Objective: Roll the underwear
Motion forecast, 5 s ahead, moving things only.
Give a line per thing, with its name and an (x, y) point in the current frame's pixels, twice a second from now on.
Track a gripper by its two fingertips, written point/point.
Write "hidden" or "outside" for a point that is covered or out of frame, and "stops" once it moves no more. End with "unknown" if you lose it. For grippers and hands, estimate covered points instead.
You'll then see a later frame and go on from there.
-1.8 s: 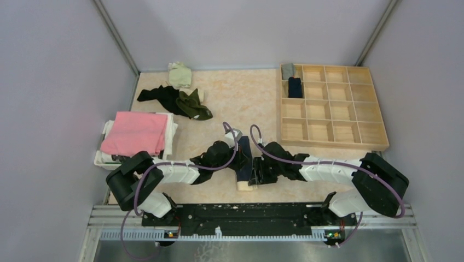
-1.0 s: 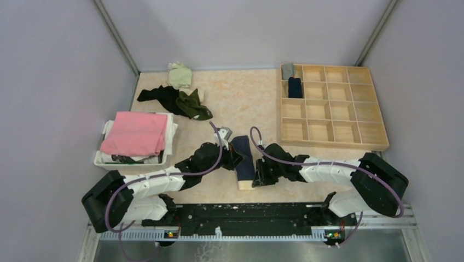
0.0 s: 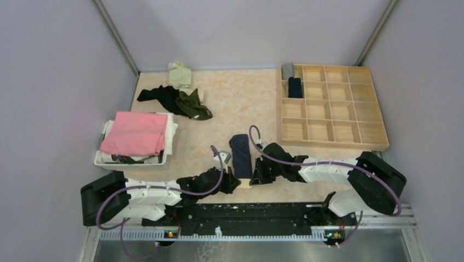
robot's left gripper: (240, 181)/(240, 181) (241, 181)/(241, 181) (241, 178)/(241, 178) (239, 172)/(239, 172) (239, 169)/(239, 169) (245, 171)/(245, 171) (246, 170)/(246, 170) (245, 170)/(245, 170) (246, 169)/(246, 169) (249, 174)/(249, 174) (249, 175)/(249, 175)
robot's right gripper: (251, 183)/(251, 183) (251, 183)/(251, 183) (250, 183)/(250, 183) (250, 183)/(256, 183) (256, 153)/(266, 148) (264, 156)/(267, 147) (262, 187)/(258, 177) (256, 185)/(252, 177) (261, 188)/(255, 179) stops

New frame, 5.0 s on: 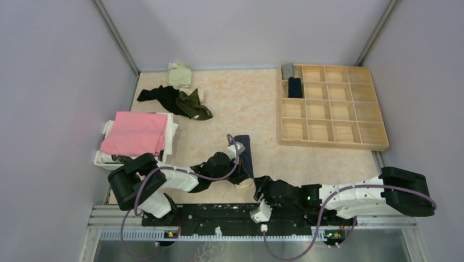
robot's left gripper: (249, 175)/(249, 175) (249, 175)/(249, 175) (249, 175)/(249, 175) (249, 175)/(249, 175) (249, 175)/(249, 175) (245, 165)/(245, 165) (238, 170)/(238, 170) (233, 177)/(233, 177) stops
robot's right gripper: (261, 188)/(254, 179) (257, 188)/(250, 179) (253, 188)/(246, 179) (252, 187)/(245, 180) (251, 183)/(250, 181) (248, 183)/(248, 182) (242, 190)/(242, 188) (240, 193)/(240, 192) (240, 191)/(240, 190) (240, 187)/(240, 186) (241, 180)/(241, 179)

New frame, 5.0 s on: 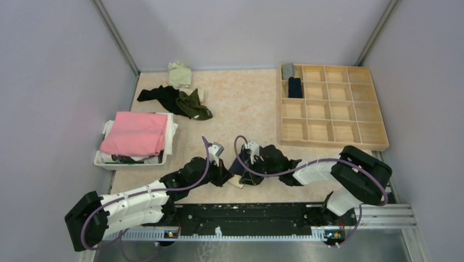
robot's left gripper: (233, 174)/(233, 174) (234, 177)/(234, 177) (238, 173)/(238, 173) (239, 170)/(239, 170) (240, 167)/(240, 167) stops
robot's right gripper: (241, 180)/(241, 180) (242, 177)/(242, 177) (242, 176)/(243, 176) (243, 176)/(244, 175) (245, 175)/(248, 174) (250, 173)/(254, 171) (257, 165)/(261, 159) (248, 183)/(248, 173) (244, 184)/(242, 175) (241, 182)/(239, 174) (240, 176)/(239, 173)

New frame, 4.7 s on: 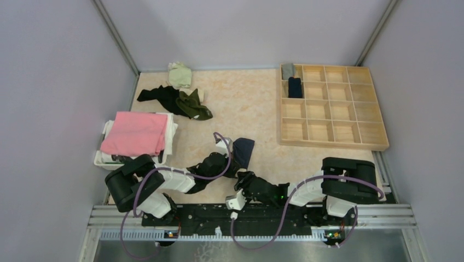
navy underwear with cream waistband: (241, 158) (242, 161) (243, 165) (243, 169) (243, 172) (243, 172) (244, 170) (243, 164) (244, 161) (246, 158) (247, 157)
robot's left gripper: (240, 166)/(240, 166) (239, 166)/(239, 166) (231, 165)/(231, 165) (236, 172)/(236, 172) (236, 177)/(236, 177) (236, 178)/(236, 178) (235, 176)/(235, 176) (231, 171)/(231, 171) (232, 168)/(232, 168) (239, 162)/(239, 162) (244, 161)/(244, 161)
robot's right gripper: (240, 180)/(238, 173) (240, 175)/(239, 174) (242, 181)/(242, 180) (240, 186)/(241, 185) (242, 187)/(242, 187) (244, 185)/(244, 185) (244, 181)/(244, 181) (243, 173)/(243, 173) (244, 170)/(245, 170) (247, 167)/(247, 167) (248, 165)/(249, 165)

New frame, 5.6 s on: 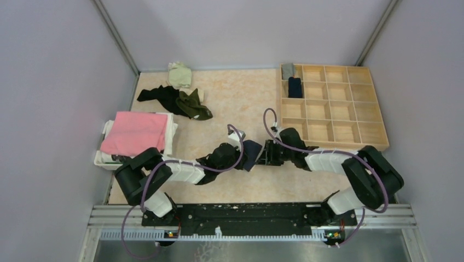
navy underwear with cream waistband: (249, 156) (248, 155) (248, 154) (248, 154) (247, 155) (245, 156) (236, 172) (230, 177) (227, 181) (228, 179) (230, 178)
robot's left gripper: (248, 157)/(248, 157) (248, 156)/(248, 156) (249, 155)/(249, 155) (250, 155)/(250, 155) (250, 155)/(250, 155) (238, 154)/(238, 154) (225, 164)/(225, 164) (224, 172)/(224, 172) (222, 170)/(222, 170) (224, 171)/(224, 171) (227, 173)/(227, 173)
robot's right gripper: (257, 162)/(262, 162) (270, 156)/(276, 154) (255, 166)/(260, 156) (247, 174)/(247, 164) (246, 167)/(246, 162) (247, 165)/(248, 165) (241, 183)/(241, 182) (234, 190)/(234, 189) (233, 186)/(233, 186) (236, 181)/(236, 181) (237, 177)/(237, 177)

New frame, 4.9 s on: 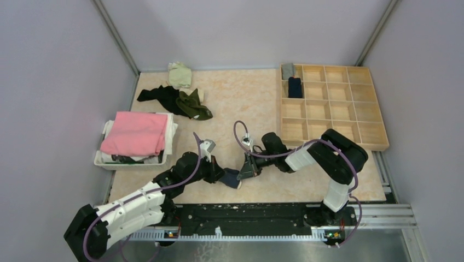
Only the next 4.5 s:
navy underwear with cream waistband: (230, 178) (230, 178) (230, 176) (230, 175) (230, 177) (231, 179) (231, 180) (233, 184) (243, 150) (280, 105)
robot's left gripper: (226, 172)/(226, 172) (229, 175)/(229, 175) (226, 170)/(226, 170) (225, 170)/(225, 170) (227, 173)/(227, 173) (227, 175)/(227, 175) (227, 175)/(227, 175) (225, 168)/(225, 168) (215, 156)/(220, 157) (212, 165)/(221, 165)
robot's right gripper: (237, 178)/(237, 178) (238, 177)/(238, 176) (239, 174)/(243, 172) (232, 161)/(240, 153) (232, 171)/(241, 166) (230, 174)/(236, 170) (229, 179)/(232, 177) (234, 182)/(234, 181) (242, 151)/(242, 151) (286, 97)/(287, 97)

